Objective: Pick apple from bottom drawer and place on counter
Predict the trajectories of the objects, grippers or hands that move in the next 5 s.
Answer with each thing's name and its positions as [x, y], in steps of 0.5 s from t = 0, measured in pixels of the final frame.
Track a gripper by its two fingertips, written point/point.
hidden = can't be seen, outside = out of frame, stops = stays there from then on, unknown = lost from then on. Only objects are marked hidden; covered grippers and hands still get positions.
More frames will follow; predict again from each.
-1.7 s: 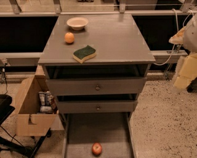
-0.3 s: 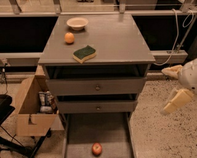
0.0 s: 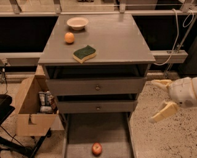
robot gripper: [151, 82]/[150, 121] [139, 90]/[138, 129] [132, 96]/[130, 135] [129, 100]/[126, 138] [129, 101]/[127, 140] [126, 110]/[125, 147] [123, 118]/[122, 154] [118, 127]/[118, 157] [109, 134]/[111, 157] [105, 135]/[106, 157] [102, 136]/[102, 157]

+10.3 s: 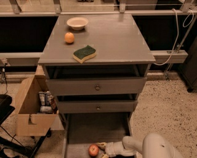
red apple: [94, 150] [93, 149] [92, 144] [88, 138] [75, 135] [115, 118] [111, 114] stops
robot gripper: [96, 143]/[98, 157] [95, 142]/[94, 155] [95, 139]/[94, 150] [98, 134]/[97, 142] [104, 132]/[104, 134] [114, 131]/[114, 133] [112, 131]/[112, 132] [112, 130]/[109, 135] [115, 125]/[105, 137] [117, 121]/[102, 137] [120, 118]/[102, 131]

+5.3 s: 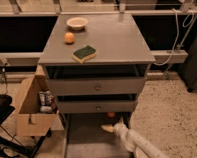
red apple: [111, 114] [110, 114] [110, 114] [110, 114] [109, 113] [108, 112] [108, 112] [108, 112] [107, 113] [115, 113] [118, 117]
robot gripper: [122, 117]/[102, 127] [121, 117]/[101, 126] [119, 115]/[99, 123] [115, 114]/[96, 120] [113, 113]/[96, 117] [112, 111]/[100, 115] [111, 111]/[102, 114] [111, 111]/[103, 114] [110, 111]/[103, 115] [118, 112]/[110, 115] [120, 114]/[113, 120]

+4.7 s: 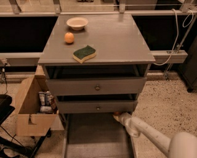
red apple: [118, 113] [116, 121] [112, 133] [116, 135] [115, 134] [119, 135] [126, 135] [135, 131] [148, 123] [156, 117] [155, 117]
robot gripper: [120, 112]/[113, 115] [118, 119]/[111, 124] [113, 131]/[108, 137] [116, 132]/[111, 139] [115, 131]/[110, 138] [120, 132]/[115, 140] [127, 132]/[121, 141] [137, 127]/[129, 137] [150, 119]/[142, 128] [159, 114]/[149, 121] [158, 114]/[148, 122]

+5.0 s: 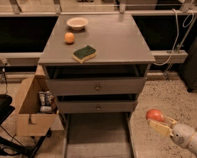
red apple: [155, 117] [166, 93] [180, 59] [163, 40] [145, 21] [126, 28] [106, 35] [106, 35] [105, 35] [103, 36] [102, 37]
robot gripper: [158, 114]/[148, 122] [169, 91]/[158, 97] [182, 58]/[170, 62] [164, 39]/[153, 43] [146, 19]/[136, 24] [126, 26]/[118, 32] [106, 33]/[100, 40] [106, 33]/[99, 40] [105, 33]/[98, 40] [105, 32]/[96, 41] [105, 31]/[93, 42]

